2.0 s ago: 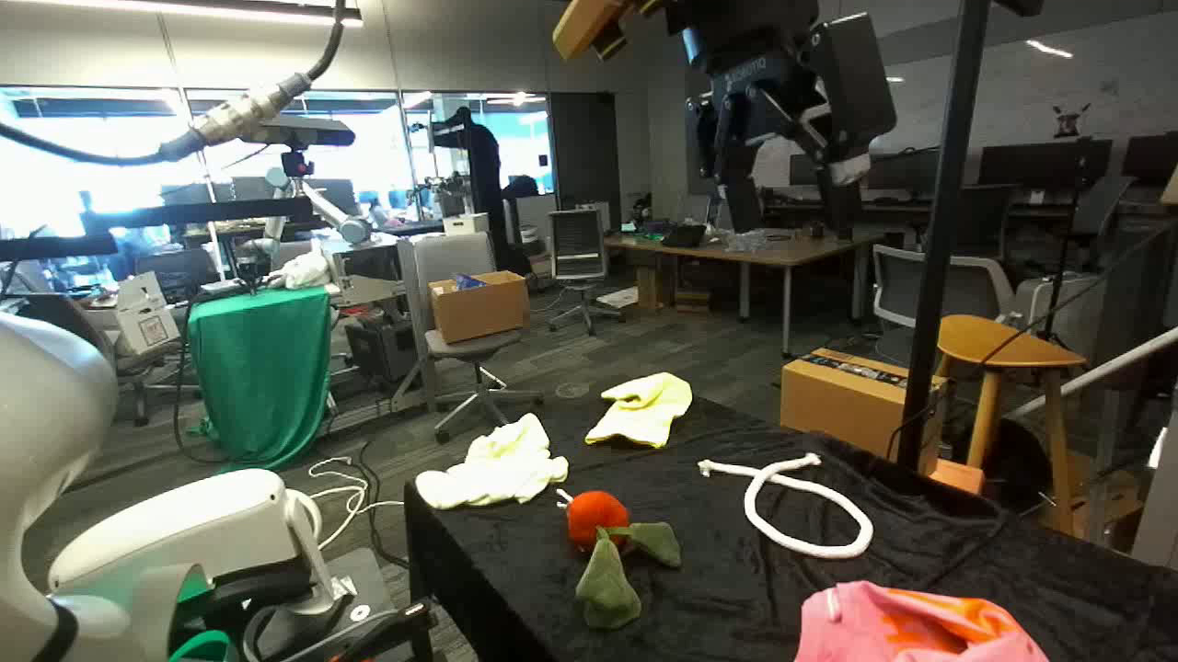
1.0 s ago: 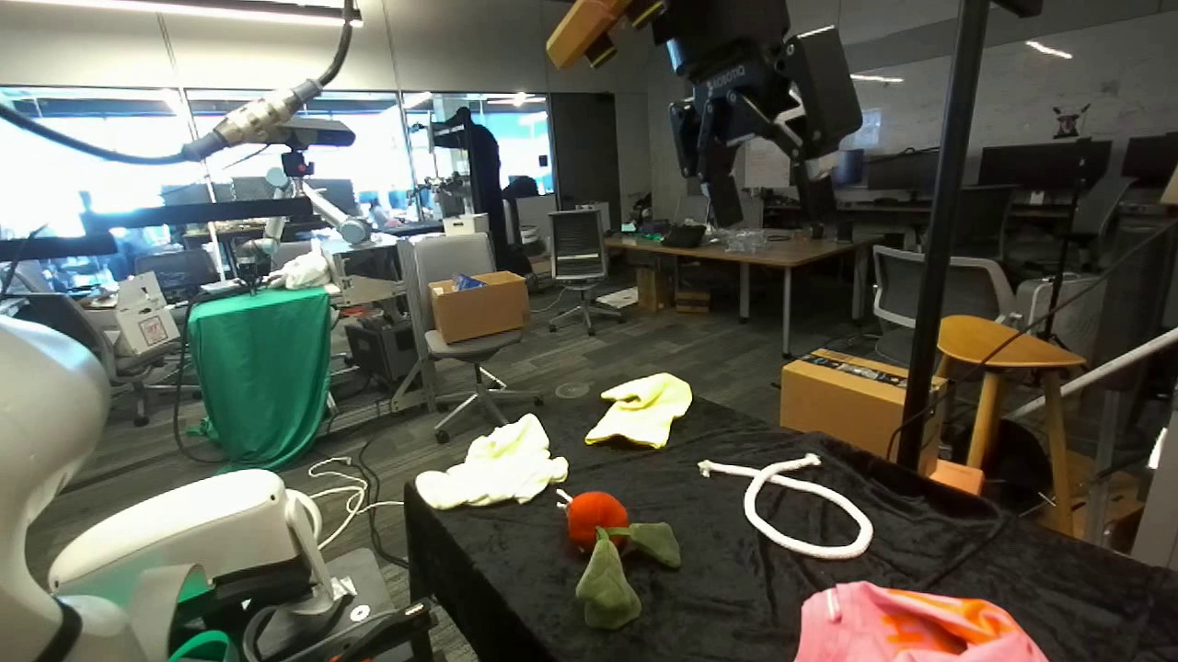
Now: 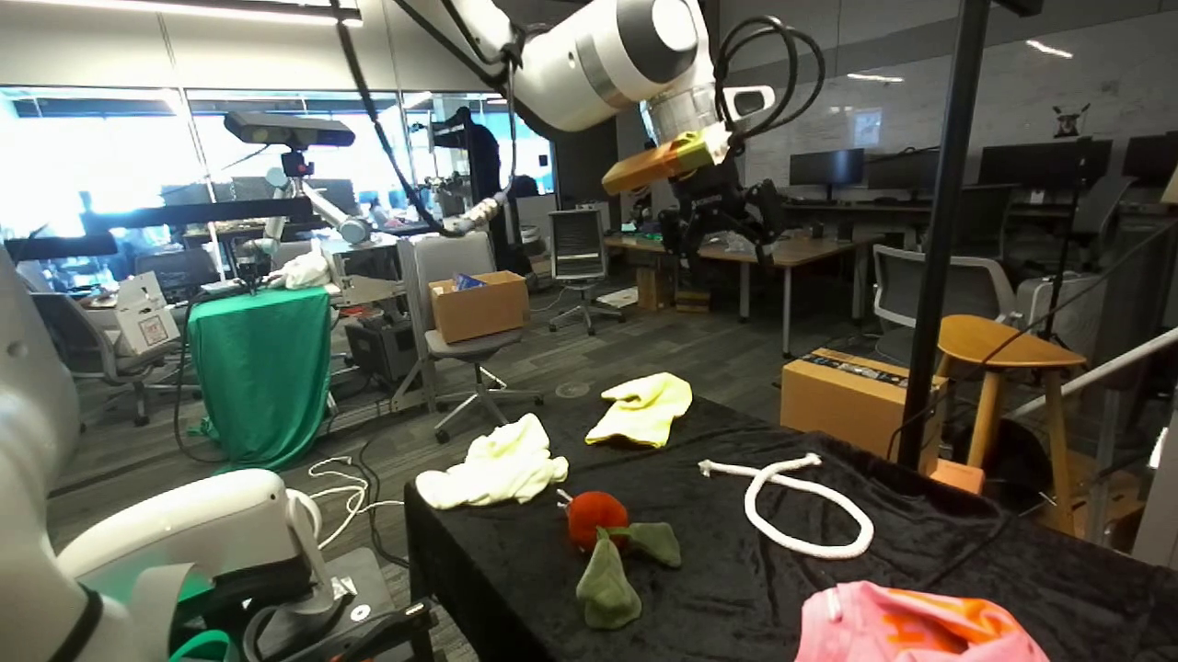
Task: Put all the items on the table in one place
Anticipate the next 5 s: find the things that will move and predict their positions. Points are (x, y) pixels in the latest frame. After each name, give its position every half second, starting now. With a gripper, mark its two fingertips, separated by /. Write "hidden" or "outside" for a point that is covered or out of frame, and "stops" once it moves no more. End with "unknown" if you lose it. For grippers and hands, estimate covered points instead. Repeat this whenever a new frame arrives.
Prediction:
gripper: (772, 273)/(708, 282) (713, 306)/(659, 311) (664, 327)/(611, 332) (650, 347)/(601, 349) (645, 364)/(603, 361) (643, 371)/(603, 366) (622, 378)/(581, 372) (619, 384)/(577, 378) (626, 388)/(586, 382) (638, 392)/(599, 387) (651, 397)/(612, 392)

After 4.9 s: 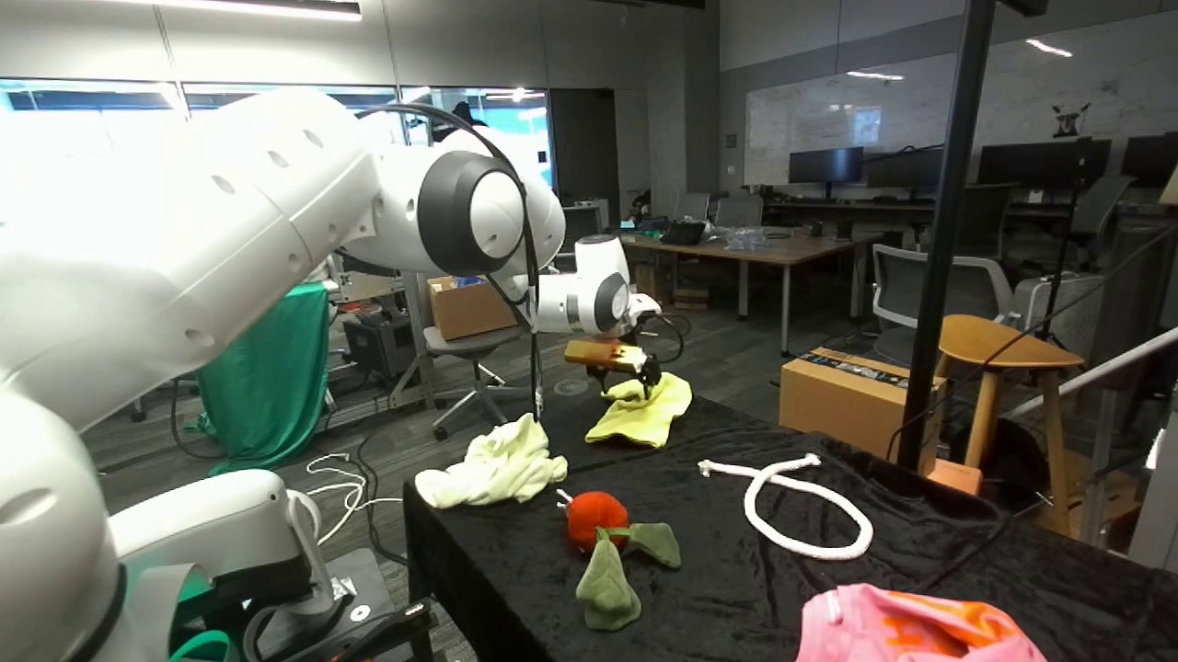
yellow cloth: (640, 410) (640, 410) (640, 410) (667, 398) (693, 387) (737, 377) (792, 388) (803, 427) (825, 463) (815, 501) (812, 513)
gripper: (648, 395)/(609, 390) (656, 399)/(618, 394) (655, 399)/(630, 396) (650, 399)/(646, 399) (674, 371)/(669, 371) (740, 328)/(735, 329) (778, 344)/(773, 345) (787, 399)/(782, 400) (818, 444)/(812, 444) (829, 447)/(795, 447) (856, 472)/(803, 468)

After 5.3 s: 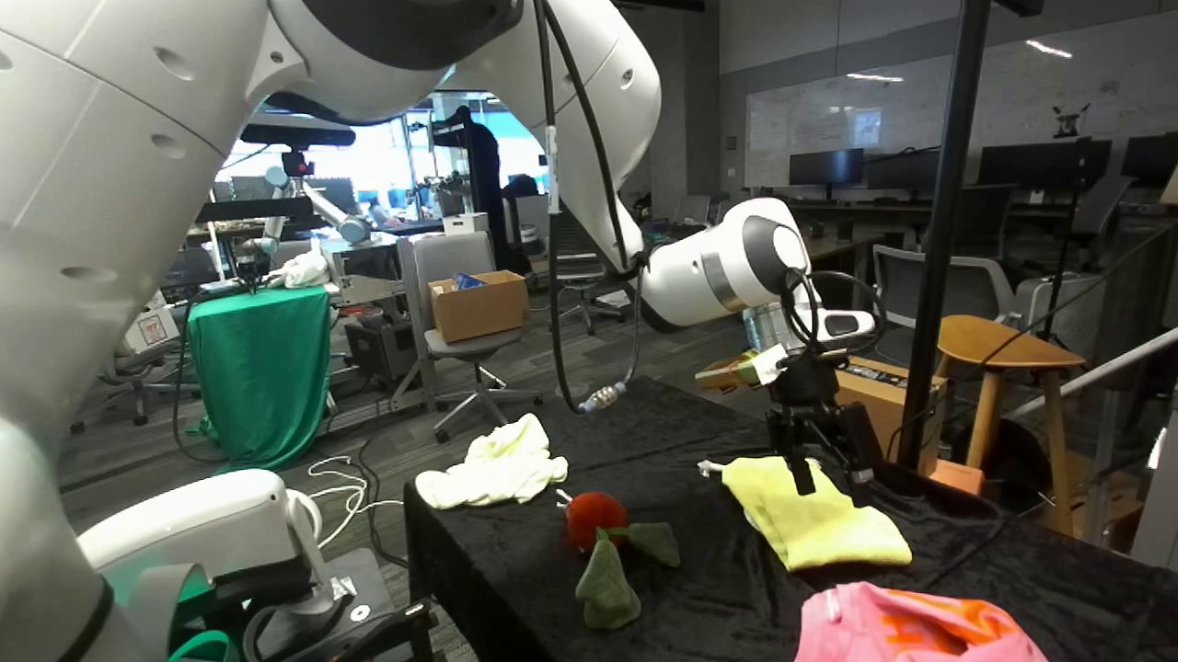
pink and orange cloth: (917, 636) (917, 636) (917, 636) (924, 642) (924, 642) (925, 641) (925, 640) (936, 620) (938, 548) (870, 458) (831, 453)
gripper: (866, 503)/(812, 493) (881, 579)/(827, 549) (908, 656)/(855, 608) outside/(877, 634) outside/(875, 635) outside/(883, 651) outside (898, 624)/(895, 619) (917, 489)/(912, 486) (843, 413)/(839, 410) (806, 415)/(802, 413)

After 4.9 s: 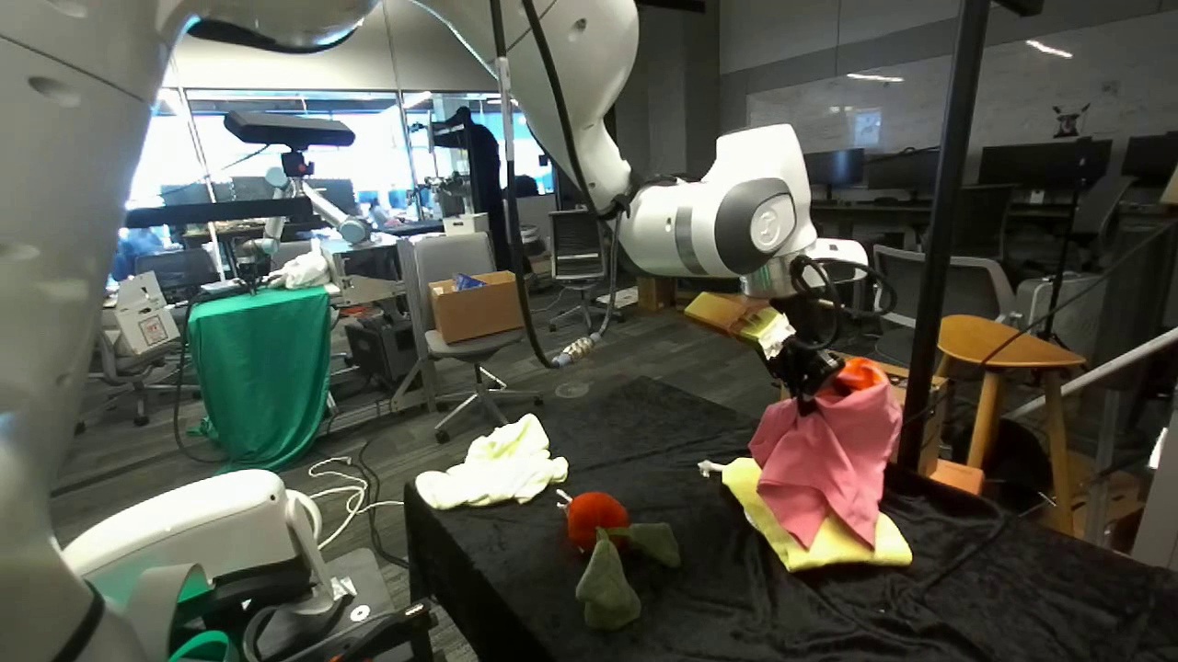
pink and orange cloth: (828, 451) (840, 461) (833, 481) stops
gripper: (809, 412)/(805, 410) (822, 423)/(818, 421) (841, 434)/(816, 421) (831, 448)/(782, 424) (778, 459)/(725, 437) (740, 472)/(685, 449) (721, 507)/(665, 478) (693, 505)/(638, 478) (635, 472)/(582, 452) (629, 477)/(575, 456) (647, 486)/(594, 464)

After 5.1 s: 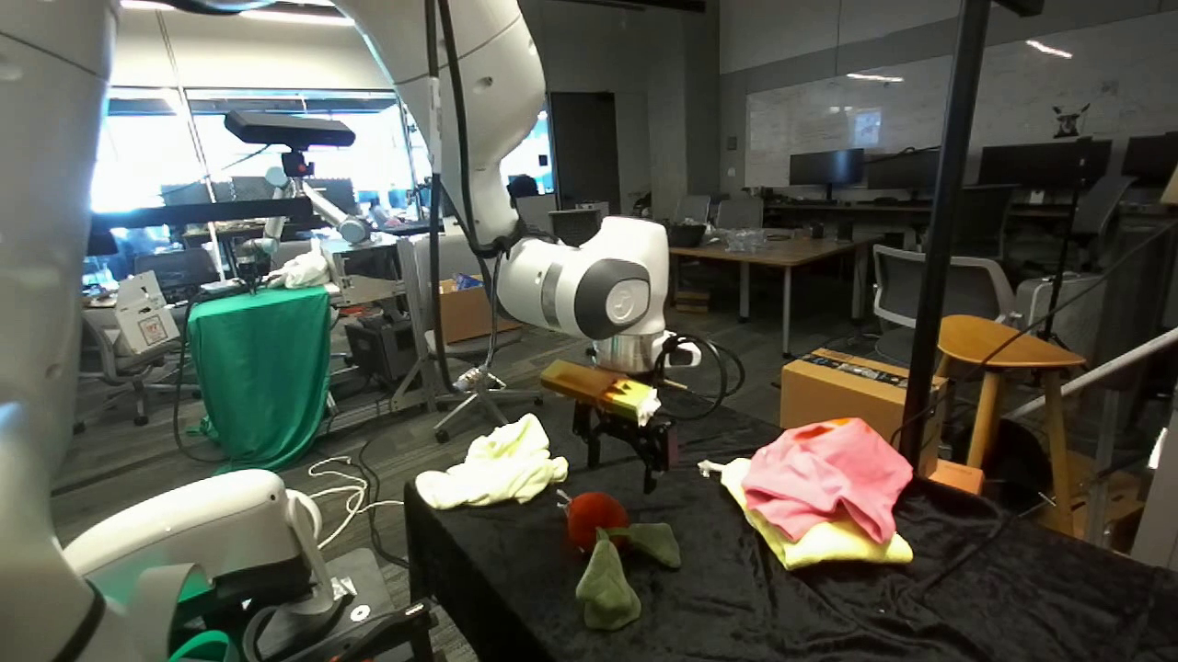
red plush radish with green leaves: (613, 552) (613, 552) (613, 552) (613, 552) (613, 552) (611, 551) (617, 546) (661, 520) (724, 499) (739, 508) (748, 517)
gripper: (649, 489)/(596, 467) (645, 509)/(593, 484) (632, 516)/(583, 489) (623, 521)/(576, 492) (623, 529)/(577, 499) (611, 529)/(588, 512) (613, 518)/(607, 514) (662, 488)/(655, 484) (726, 471)/(720, 466) (742, 488)/(738, 482) (751, 505)/(748, 499)

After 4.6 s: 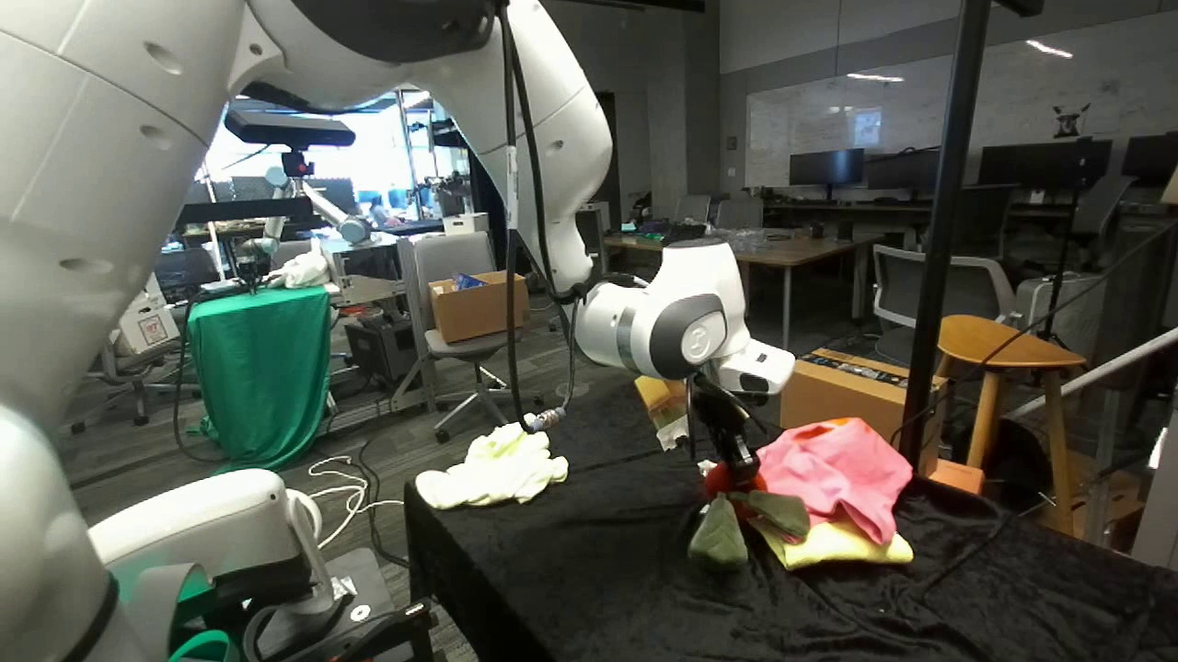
red plush radish with green leaves: (740, 511) (750, 518) (757, 523) (755, 530) stops
gripper: (742, 492)/(737, 486) (755, 505)/(751, 499) (765, 517)/(753, 500) (771, 525)/(744, 490) (776, 524)/(746, 490) (780, 519)/(749, 486) (814, 446)/(779, 416) (806, 393)/(764, 374) (725, 390)/(680, 382) (636, 411)/(590, 409) (587, 424)/(540, 423)

